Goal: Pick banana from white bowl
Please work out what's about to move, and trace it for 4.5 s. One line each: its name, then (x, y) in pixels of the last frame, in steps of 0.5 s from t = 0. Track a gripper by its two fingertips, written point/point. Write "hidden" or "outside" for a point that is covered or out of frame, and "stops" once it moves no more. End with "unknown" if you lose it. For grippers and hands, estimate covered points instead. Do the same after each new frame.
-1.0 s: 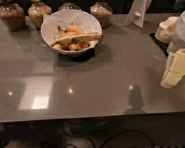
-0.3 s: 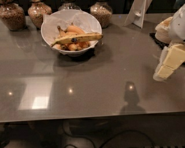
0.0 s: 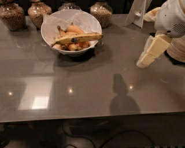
robot gripper with cream fingers: (140, 66)/(145, 18) (119, 51)/(125, 6) (97, 41)/(102, 1) (95, 42)/(99, 4) (89, 43)/(91, 11) (86, 43)/(88, 21) (85, 45)/(85, 29) (83, 44)/(84, 31) (82, 42)/(82, 33) (81, 42)/(82, 33)

